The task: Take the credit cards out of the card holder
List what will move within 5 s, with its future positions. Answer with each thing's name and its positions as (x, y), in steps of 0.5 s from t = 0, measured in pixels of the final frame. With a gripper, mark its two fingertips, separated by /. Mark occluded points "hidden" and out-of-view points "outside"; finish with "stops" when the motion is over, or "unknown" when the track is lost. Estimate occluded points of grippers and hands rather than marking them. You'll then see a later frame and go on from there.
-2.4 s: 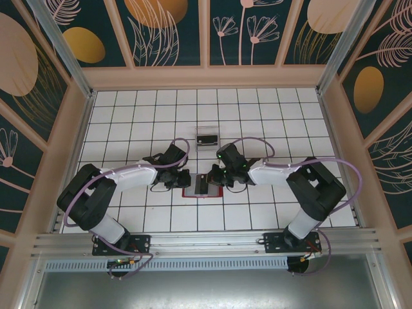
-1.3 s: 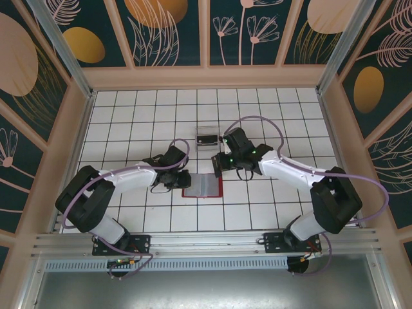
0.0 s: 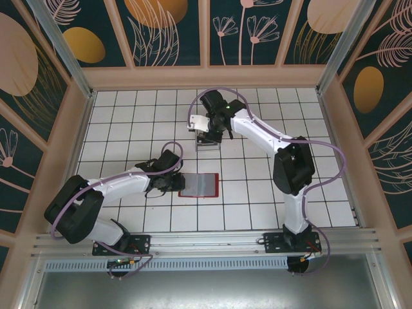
robot's left gripper: (181, 183)/(185, 182) (180, 182)/(185, 182) (180, 182)/(185, 182) (180, 182)/(186, 182) (180, 183)/(186, 183) (180, 184)/(186, 183) (181, 186)/(187, 185) (182, 186)/(188, 185) (185, 186)/(190, 185) (188, 186)/(193, 185) (193, 185)/(198, 184)
robot's right gripper: (205, 131)/(205, 131) (202, 132)/(202, 132) (203, 136)/(203, 135) (204, 139)/(204, 136) (204, 134)/(204, 128) (204, 138)/(204, 128) (205, 137)/(205, 128) (205, 132)/(206, 122) (203, 121)/(206, 112) (196, 130)/(202, 126) (204, 150)/(210, 150)

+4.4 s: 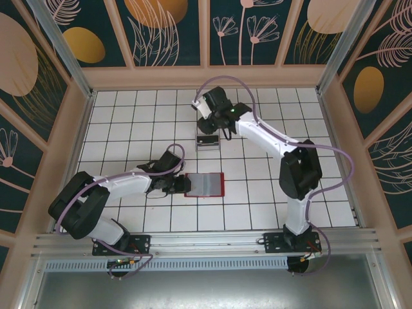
robot's left gripper: (187, 186)/(192, 186) (192, 184)/(197, 184) (190, 177)/(195, 176) (171, 171)/(177, 169) (173, 173)/(178, 172) (175, 171)/(180, 170) (175, 169)/(180, 168) (178, 167)/(183, 166) (189, 171)/(193, 170) (192, 174)/(195, 173) (195, 181)/(198, 181)
robot's right gripper: (200, 123)/(205, 118) (202, 147)/(207, 146) (196, 163)/(203, 163) (187, 178)/(193, 179) (184, 183)/(190, 184) (190, 184)/(197, 185) (195, 182)/(206, 181) (206, 181)/(218, 179) (220, 182)/(231, 181) (207, 171)/(215, 172) (200, 174)/(205, 175)

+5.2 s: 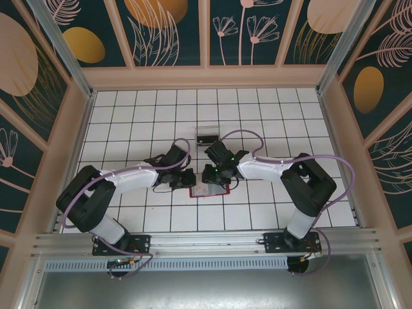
robot's right gripper: (203, 178)/(208, 178) (202, 184)/(208, 185) (199, 181)/(204, 182) (198, 182)/(203, 182) (194, 180)/(199, 181) (196, 181)/(201, 182) (199, 180)/(204, 181) (207, 180)/(209, 181) stops

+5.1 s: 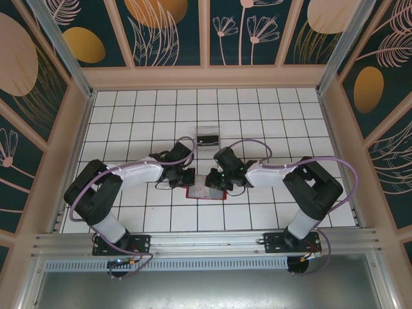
white floral credit card: (202, 186) (202, 186) (203, 186) (206, 185) (211, 184) (215, 183) (218, 178) (223, 176) (223, 170) (218, 155) (212, 139)
robot's left gripper: (195, 181)/(195, 181) (195, 181)/(195, 181) (195, 181)/(195, 181) (194, 181)/(195, 181) (193, 182)/(194, 182) (191, 182)/(194, 182) (190, 180)/(193, 179) (190, 180)/(193, 179) (188, 181)/(191, 181) (184, 184)/(187, 183) (183, 183)/(186, 183)
robot's right gripper: (205, 182)/(207, 183) (205, 182)/(207, 183) (208, 183)/(208, 183) (212, 182)/(212, 182) (215, 180)/(216, 180) (217, 178)/(217, 178) (218, 168)/(218, 168) (219, 166)/(220, 166) (219, 164)/(219, 164) (211, 138)/(211, 138) (207, 126)/(207, 126)

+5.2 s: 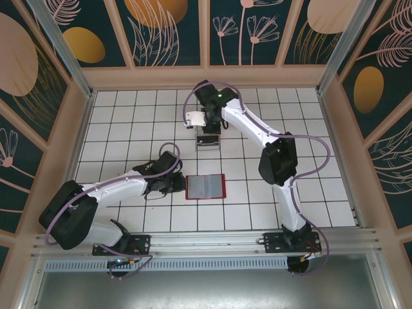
robot's left gripper: (183, 183)/(186, 182) (183, 184)/(186, 184) (183, 186)/(186, 185) (183, 185)/(186, 185) (184, 185)/(187, 184) (184, 184)/(187, 184) (185, 176)/(188, 176) (187, 170)/(190, 170) (182, 165)/(186, 164) (169, 158)/(173, 157) (156, 156)/(159, 155)
robot's right gripper: (206, 125)/(206, 125) (206, 127)/(206, 127) (205, 131)/(205, 131) (204, 127)/(204, 124) (204, 123)/(203, 119) (203, 121)/(203, 116) (202, 118)/(204, 116) (207, 132)/(207, 132) (211, 155)/(213, 155) (199, 175)/(201, 175) (189, 180)/(192, 181)

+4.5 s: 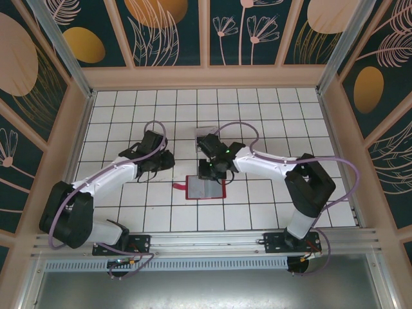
robot's left gripper: (170, 158)/(173, 157) (156, 156)/(159, 155) (156, 157)/(160, 156) (156, 158)/(160, 157) (156, 158)/(160, 157) (157, 159)/(161, 158) (158, 160)/(162, 159) (158, 160)/(162, 159) (160, 159)/(164, 158) (164, 161)/(168, 160) (179, 168)/(183, 167)
robot's right gripper: (199, 175)/(201, 175) (189, 180)/(192, 181) (184, 183)/(187, 183) (186, 185)/(189, 185) (188, 184)/(193, 184) (193, 184)/(199, 184) (195, 183)/(203, 182) (199, 183)/(208, 181) (204, 183)/(213, 181) (214, 184)/(224, 182) (215, 181)/(223, 181)

